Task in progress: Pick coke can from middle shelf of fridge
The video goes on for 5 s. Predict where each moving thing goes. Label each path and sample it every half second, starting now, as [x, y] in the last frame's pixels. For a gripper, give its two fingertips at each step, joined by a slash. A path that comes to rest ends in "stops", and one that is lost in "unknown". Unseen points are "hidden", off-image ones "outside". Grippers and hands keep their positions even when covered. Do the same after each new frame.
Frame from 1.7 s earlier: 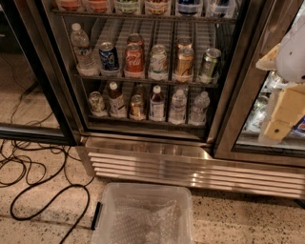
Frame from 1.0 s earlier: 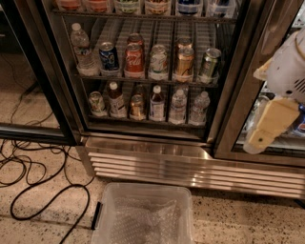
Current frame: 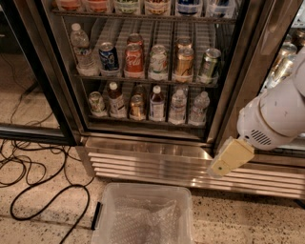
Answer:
robot gripper: [211, 173]/[241, 112] [195, 171]/[230, 119] [179, 168]/[219, 125] [168, 166]/[211, 129] [160, 162]/[204, 131] [150, 151]/[196, 129] [143, 132]/[189, 117] [143, 129]/[188, 115] [139, 117]/[184, 105] [133, 105]/[180, 94] [131, 101]/[179, 91]

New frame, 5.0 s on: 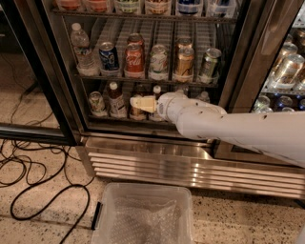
robot gripper: [131, 101]/[179, 91] [119, 93]/[166, 84] [107, 86]/[152, 78] [104, 83]/[145, 74] [108, 80]/[146, 71] [116, 77]/[147, 69] [119, 75]/[147, 68] [119, 72]/[147, 65] [120, 67]/[149, 59] [119, 65]/[149, 58] [120, 62]/[150, 56]

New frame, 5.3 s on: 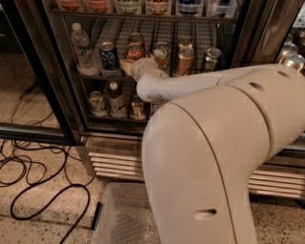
red coke can: [135, 60] [136, 59] [136, 58] [136, 58] [136, 57] [136, 57] [136, 57] [136, 51] [135, 54] [133, 60] [132, 67]
red coke can: [136, 49] [136, 48] [136, 48] [136, 47] [136, 48] [135, 49] [135, 50] [135, 53] [134, 56] [134, 58] [134, 60]
robot gripper: [121, 61]/[151, 55] [123, 59]/[149, 54] [125, 58]/[147, 54] [126, 57]/[146, 53] [125, 56]/[147, 53] [125, 56]/[147, 53] [125, 56]/[147, 53] [125, 51]/[147, 49] [124, 53]/[146, 52] [122, 60]/[145, 59] [121, 66]/[143, 66]

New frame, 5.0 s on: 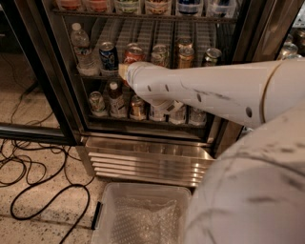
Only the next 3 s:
red coke can: [132, 67] [129, 76] [127, 81] [123, 93] [116, 110] [110, 124] [105, 136]
robot gripper: [121, 66]/[143, 66] [117, 72]/[141, 75] [115, 77]/[139, 81] [110, 89]/[135, 93] [103, 104]/[128, 111] [97, 117]/[122, 126] [93, 129]/[118, 139]

